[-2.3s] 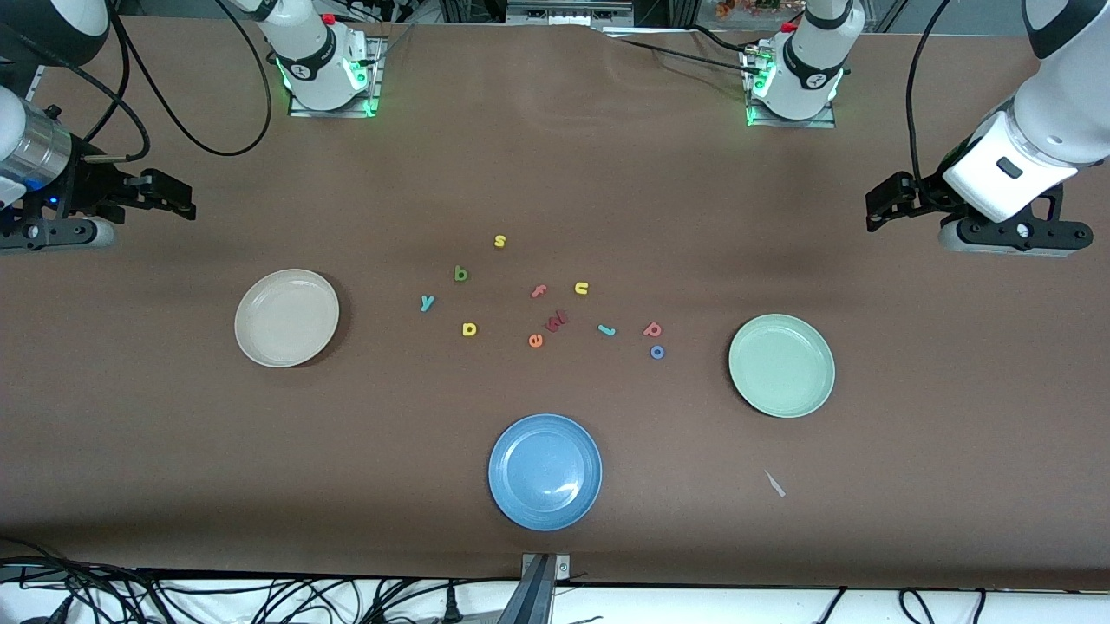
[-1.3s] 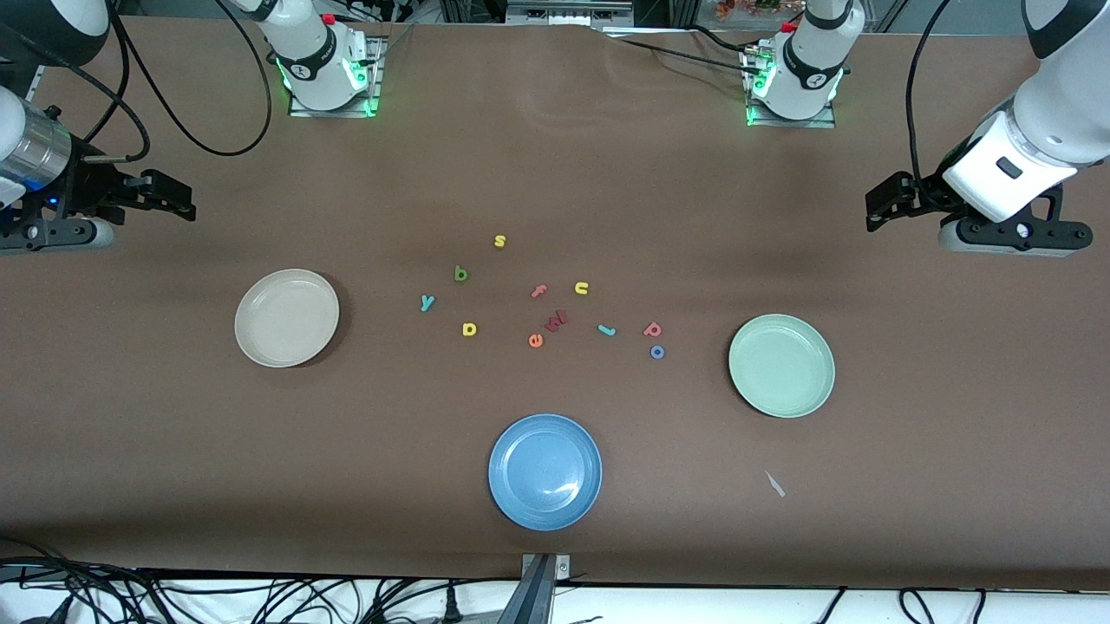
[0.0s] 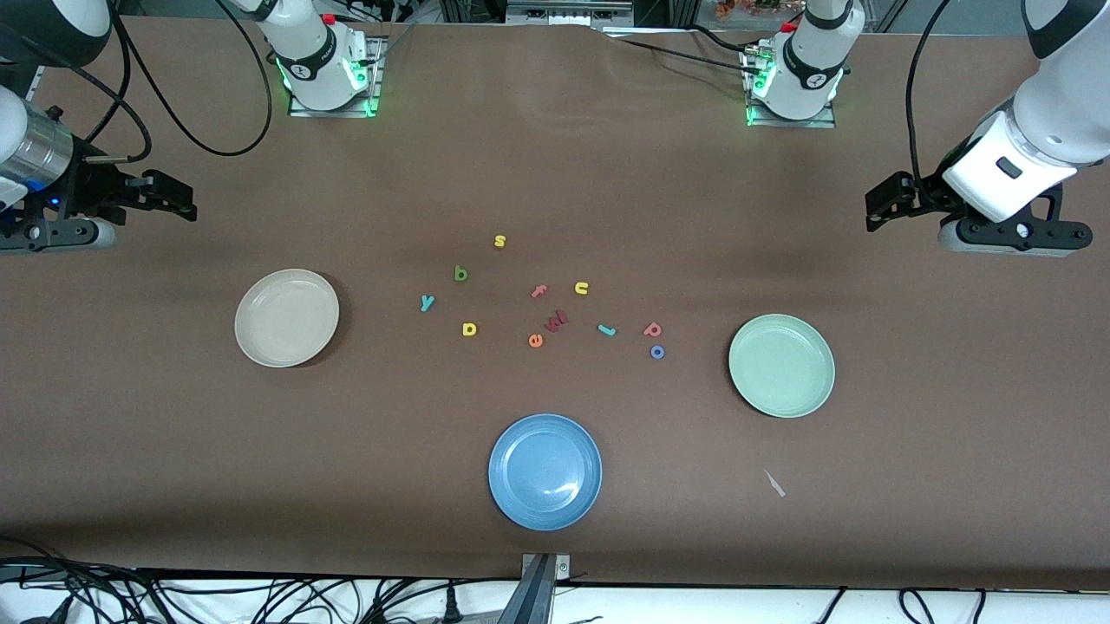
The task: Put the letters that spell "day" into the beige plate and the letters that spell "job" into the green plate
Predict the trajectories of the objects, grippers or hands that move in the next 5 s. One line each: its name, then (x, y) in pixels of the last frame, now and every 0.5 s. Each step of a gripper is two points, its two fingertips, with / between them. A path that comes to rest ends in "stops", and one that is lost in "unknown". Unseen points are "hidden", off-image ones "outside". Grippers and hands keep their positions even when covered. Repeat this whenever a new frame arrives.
robot's left gripper: (870, 224)/(938, 228) (870, 224)/(938, 228) (870, 224)/(938, 228) (869, 224)/(937, 228) (867, 225)/(935, 229) (810, 246)/(872, 254) (707, 311)/(762, 311) (647, 341)/(694, 338) (641, 355)/(681, 356) (633, 353)/(668, 354) (640, 354)/(666, 355)
robot's right gripper: (129, 219)/(193, 215) (129, 219)/(193, 215) (128, 219)/(193, 215) (128, 219)/(193, 215) (128, 219)/(193, 215) (129, 219)/(194, 215) (161, 227)/(224, 220) (245, 250)/(303, 245) (341, 263)/(392, 265) (396, 280)/(440, 288) (403, 290)/(444, 302)

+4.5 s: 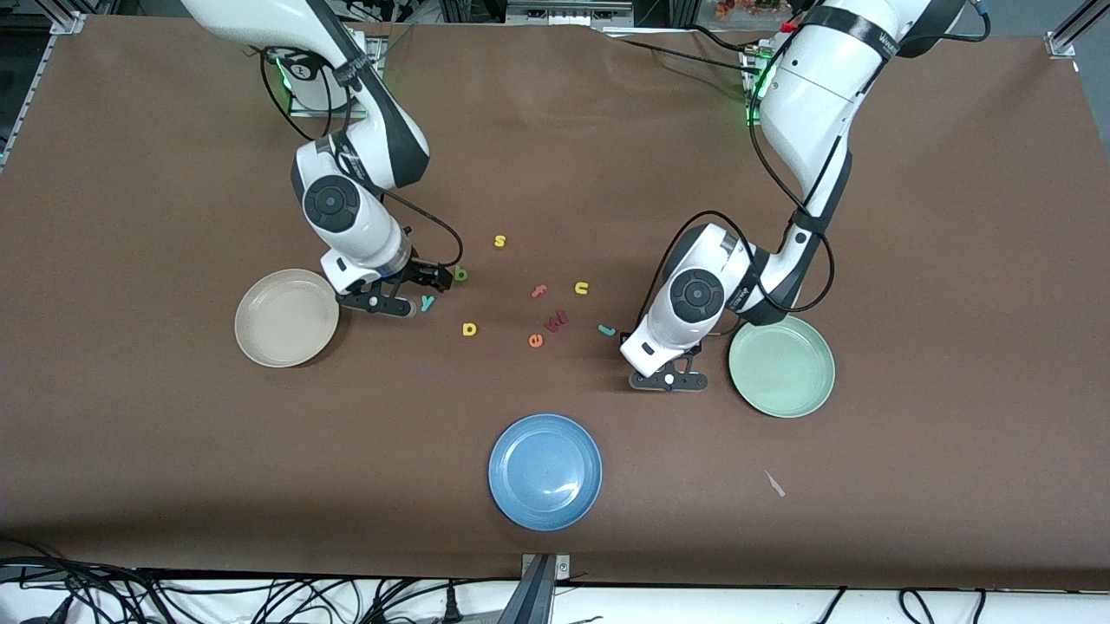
teal letter y: (427, 303) (427, 303) (427, 303) (427, 303) (425, 305) (420, 308) (367, 316) hidden hidden hidden hidden
robot's left gripper: (633, 353)/(669, 354) (640, 354)/(666, 355) (648, 355)/(659, 356) (670, 363)/(682, 363) (712, 369)/(724, 370) (748, 373)/(761, 373) (742, 372)/(767, 373) (737, 373)/(784, 374) (735, 374)/(782, 375) (690, 366)/(737, 367) (661, 356)/(705, 344)
robot's right gripper: (396, 280)/(440, 288) (403, 290)/(444, 302) (407, 293)/(443, 304) (413, 296)/(439, 303) (420, 300)/(431, 303) (417, 303)/(428, 307) (362, 311)/(375, 313) (305, 315)/(318, 314) (296, 313)/(325, 311) (352, 297)/(395, 301) (407, 279)/(449, 287)

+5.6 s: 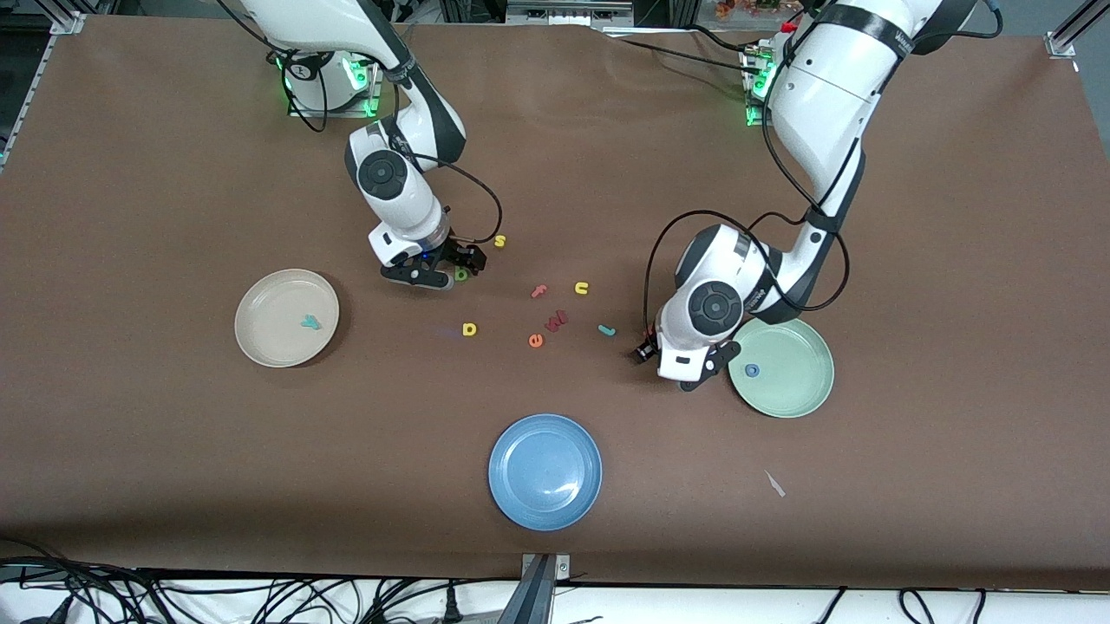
green letter d: (460, 274) (460, 274) (460, 274) (460, 274) (460, 277) (446, 284) (432, 291) (358, 305) (306, 308) (294, 310) (294, 313)
red letter b: (652, 329) (652, 329) (652, 329) (652, 329) (652, 329) (652, 329) (652, 329) (649, 329) (649, 329) (676, 338) (712, 348)
robot's left gripper: (641, 350)/(673, 326) (644, 348)/(667, 328) (644, 348)/(663, 328) (644, 348)/(662, 329) (647, 346)/(663, 328) (648, 345)/(662, 328) (643, 342)/(658, 325) (648, 337)/(656, 328) (649, 336)/(655, 329) (652, 338)/(659, 330) (686, 350)/(695, 343)
robot's right gripper: (434, 264)/(475, 271) (441, 265)/(476, 271) (447, 270)/(473, 274) (452, 273)/(469, 276) (458, 276)/(469, 278) (459, 278)/(471, 280) (432, 288)/(445, 290) (351, 302)/(365, 302) (291, 306)/(305, 304) (272, 306)/(299, 303) (290, 309)/(339, 308)

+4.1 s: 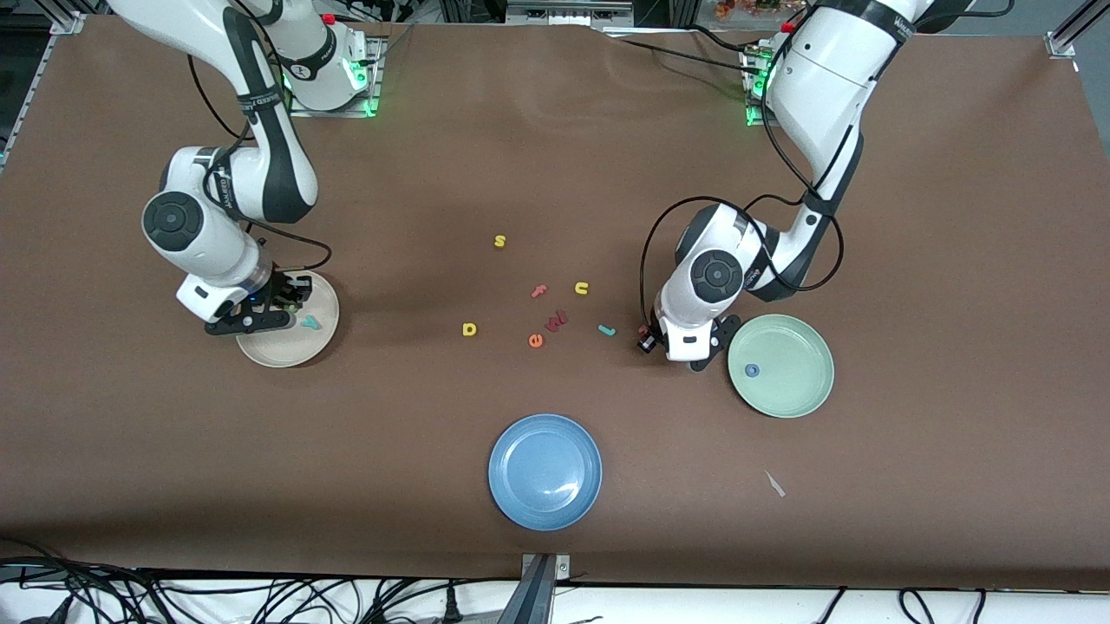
red letter b: (649, 329) (684, 340) (720, 351) (755, 359) (782, 360) hidden hidden (782, 361) stops
robot's left gripper: (649, 336)/(655, 329) (655, 338)/(663, 331) (699, 353)/(708, 346) (766, 370)/(777, 366) (780, 366)/(796, 361) (755, 364)/(799, 352) (665, 346)/(701, 318) (601, 342)/(628, 307) (590, 341)/(605, 319) (600, 341)/(608, 329) (602, 338)/(605, 333)
robot's right gripper: (284, 306)/(298, 304) (270, 308)/(304, 304) (307, 309)/(356, 310) (386, 310)/(432, 318) (434, 316)/(478, 324) (451, 320)/(490, 325) (456, 322)/(486, 326) (456, 323)/(483, 327) (458, 325)/(480, 328) stops

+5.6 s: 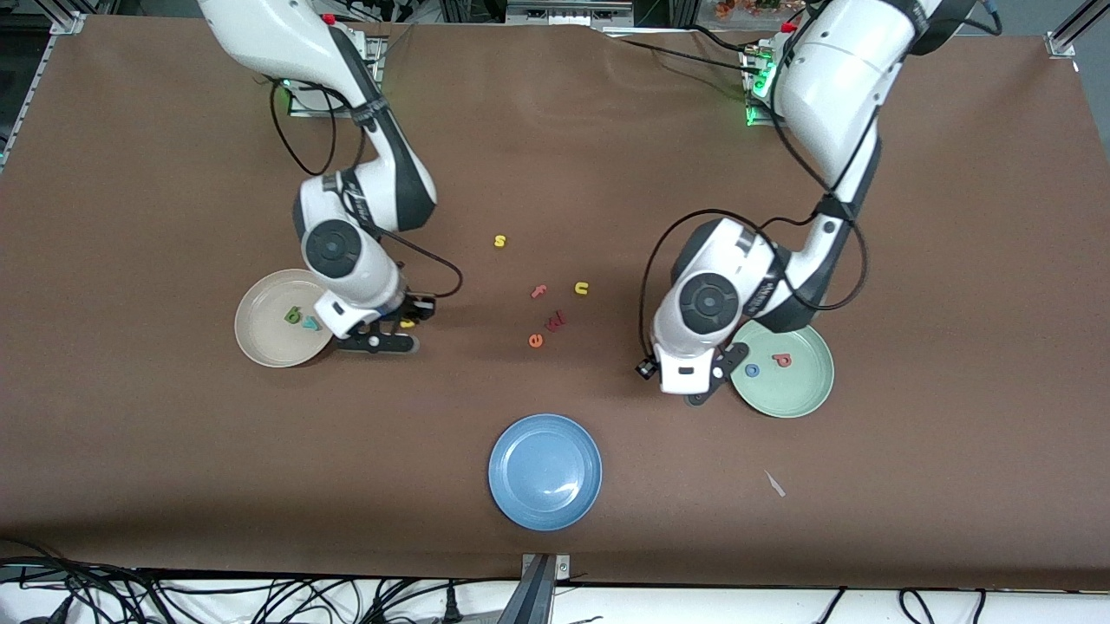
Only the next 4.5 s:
yellow letter a: (408, 322) (349, 306) (311, 313) (300, 315) (300, 315) hidden hidden hidden hidden (300, 315)
robot's left gripper: (654, 357)/(658, 352) (726, 372)/(732, 370) (780, 362)/(786, 361) (760, 350)/(775, 349) (762, 354)/(811, 352) (778, 341)/(834, 340) (818, 327)/(881, 330) (841, 320)/(906, 322) (869, 282)/(938, 283) (893, 246)/(963, 252)
robot's right gripper: (402, 319)/(417, 319) (346, 302)/(360, 301) (284, 310)/(302, 308) (269, 301)/(316, 298) (282, 295)/(332, 294) (284, 289)/(335, 290) (288, 288)/(339, 289) (287, 279)/(340, 280) (274, 268)/(329, 269) (266, 261)/(323, 259)

